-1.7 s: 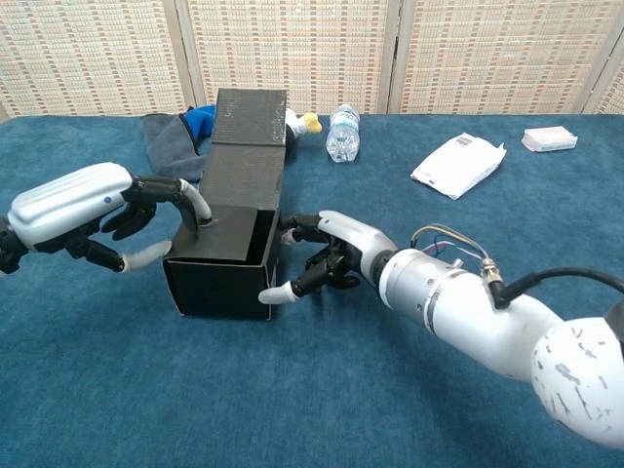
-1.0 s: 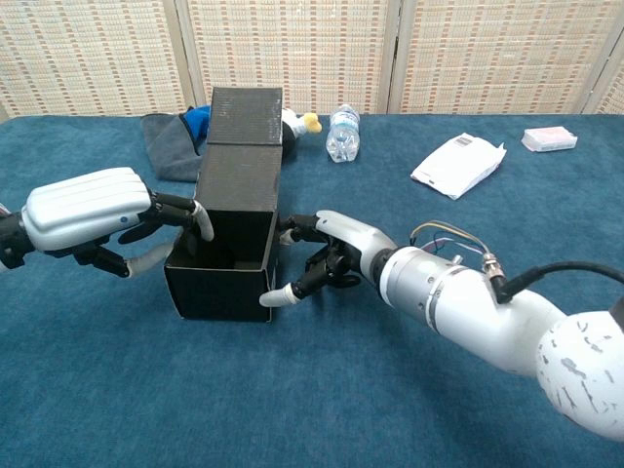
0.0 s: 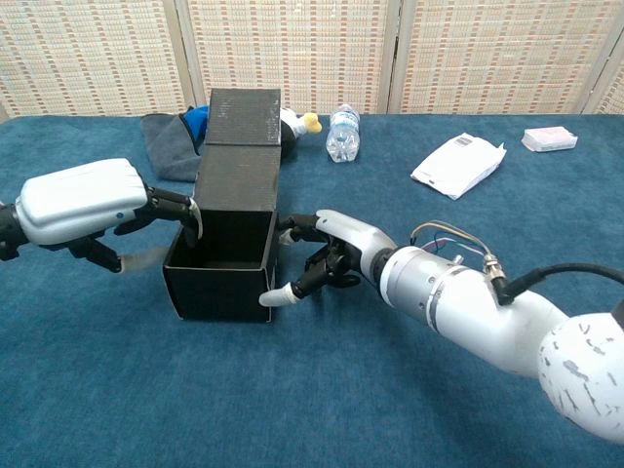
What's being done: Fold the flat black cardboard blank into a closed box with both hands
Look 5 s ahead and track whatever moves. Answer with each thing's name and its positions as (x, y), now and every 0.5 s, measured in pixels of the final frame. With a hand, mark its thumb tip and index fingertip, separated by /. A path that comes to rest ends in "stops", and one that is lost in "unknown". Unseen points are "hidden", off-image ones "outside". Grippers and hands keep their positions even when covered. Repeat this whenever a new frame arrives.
black cardboard box: (229, 230) (212, 231) (207, 233) (207, 233) (207, 233) (207, 232) (209, 229) (207, 222) (210, 214) (235, 218) (225, 212)
left robot hand: (168, 252)/(192, 245) (113, 259)/(159, 197) (89, 276)/(136, 164) (110, 273)/(139, 181) (138, 288)/(167, 205) (160, 289)/(176, 209) (172, 286)/(177, 210) (172, 276)/(174, 205) (172, 278)/(174, 196) (193, 284)/(193, 197) (191, 284)/(191, 202)
right robot hand: (260, 300)/(276, 227) (269, 279)/(269, 243) (266, 270)/(260, 237) (300, 189)/(298, 110) (338, 137)/(340, 63) (348, 143)/(351, 69) (355, 144)/(358, 73) (357, 149)/(365, 88) (314, 146)/(332, 126) (258, 136)/(278, 124) (243, 149)/(261, 118)

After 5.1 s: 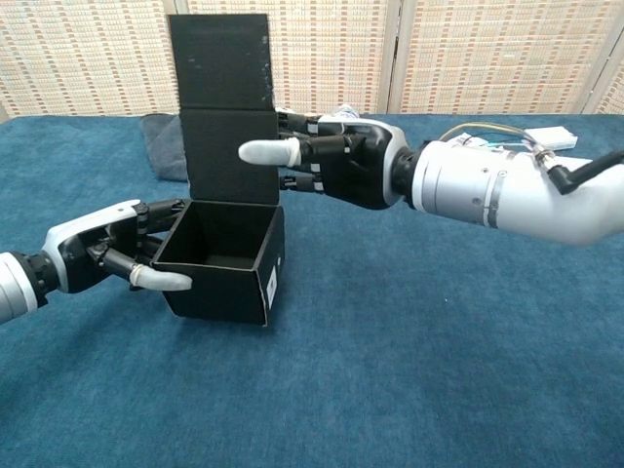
black cardboard box: (223, 211) (207, 265) (212, 268) (216, 261) (218, 267) (219, 273) (220, 275) (221, 273) (221, 268) (221, 261) (221, 257)
left robot hand: (190, 284)/(191, 203) (174, 283)/(181, 205) (188, 283)/(186, 204) (195, 282)/(188, 201) (195, 289)/(194, 203) (176, 295)/(186, 206) (157, 291)/(169, 202) (140, 283)/(152, 194) (129, 276)/(140, 189) (124, 271)/(135, 185) (112, 258)/(121, 170)
right robot hand: (240, 152)/(257, 117) (253, 208)/(232, 136) (245, 233)/(217, 151) (245, 251)/(208, 169) (245, 279)/(202, 205) (246, 294)/(201, 220) (251, 299)/(202, 225) (255, 302)/(204, 228) (255, 295)/(208, 229) (252, 285)/(212, 229) (262, 257)/(224, 194)

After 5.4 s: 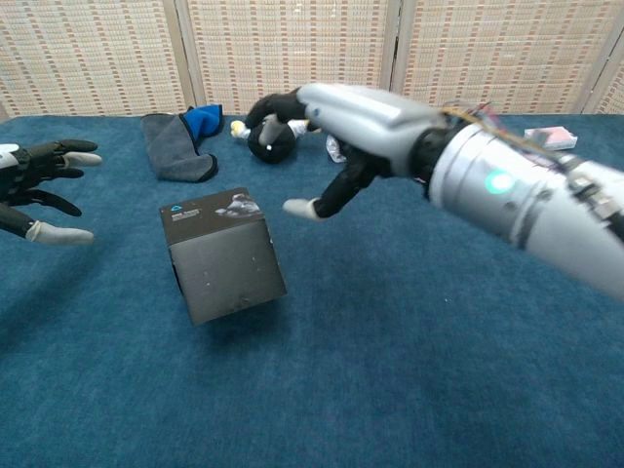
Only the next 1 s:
right robot hand: (285, 206)/(248, 125) (531, 137)/(507, 96) outside

